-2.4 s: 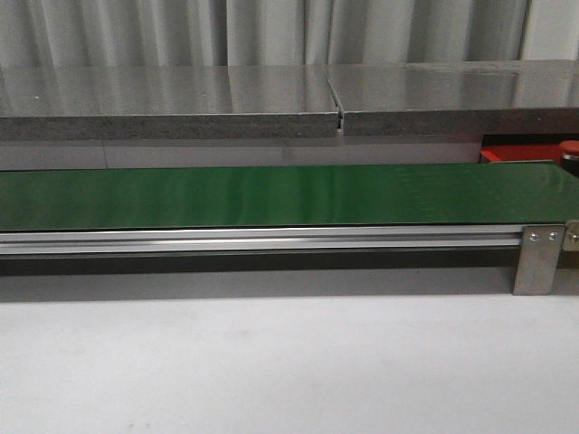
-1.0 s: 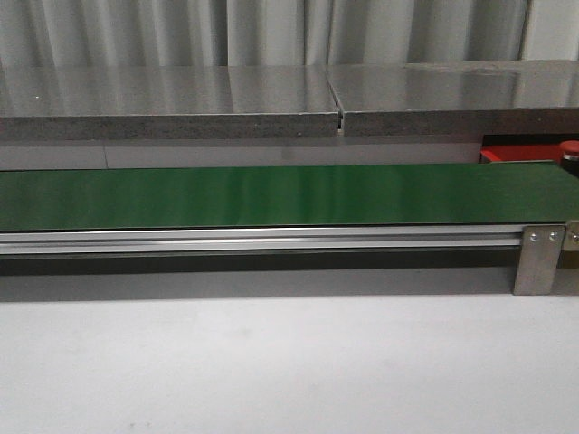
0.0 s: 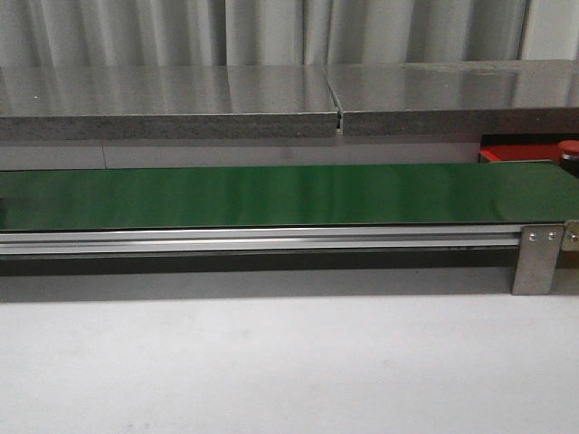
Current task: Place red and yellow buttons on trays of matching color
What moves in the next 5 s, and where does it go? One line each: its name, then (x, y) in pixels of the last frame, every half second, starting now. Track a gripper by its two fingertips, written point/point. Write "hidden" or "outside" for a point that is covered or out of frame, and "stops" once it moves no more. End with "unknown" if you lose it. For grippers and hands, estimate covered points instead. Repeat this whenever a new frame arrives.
yellow push button: hidden (5, 170) (24, 167) (60, 166) (90, 165) (121, 165) (151, 165) (182, 165) (212, 164) (243, 163) (273, 163)

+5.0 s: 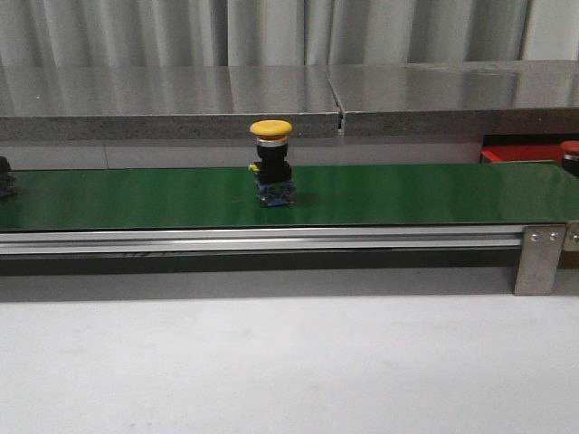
yellow push button: (273, 163) (302, 163) (333, 162) (362, 161) (388, 126) hidden hidden hidden hidden hidden hidden
red push button: (2, 168) (16, 162) (40, 160) (69, 159) (98, 158) (128, 158) (157, 157) (186, 157) (215, 157) (245, 156) (274, 156)
robot's right gripper: outside outside (404, 48)/(456, 40) (352, 142)/(394, 132) (359, 108)/(387, 101) (493, 60)/(528, 55) outside outside outside outside outside

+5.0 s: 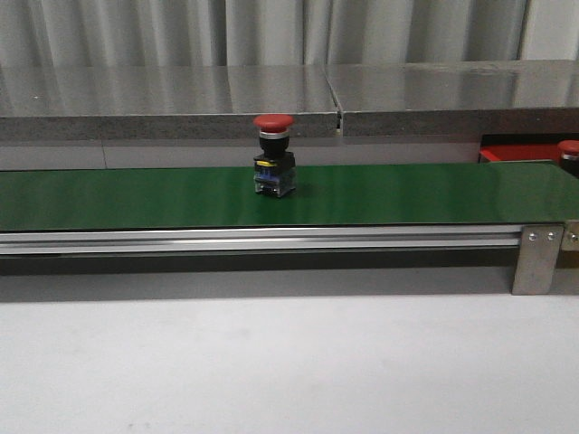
red push button: (274, 156) (305, 156) (334, 155) (364, 155) (388, 150) (396, 121) (469, 85) (574, 88) hidden hidden hidden
robot's right gripper: outside outside (528, 54)/outside (445, 115)/(484, 102) (399, 152)/(423, 141) (391, 112)/(413, 107) (457, 57)/(485, 54) outside outside outside outside

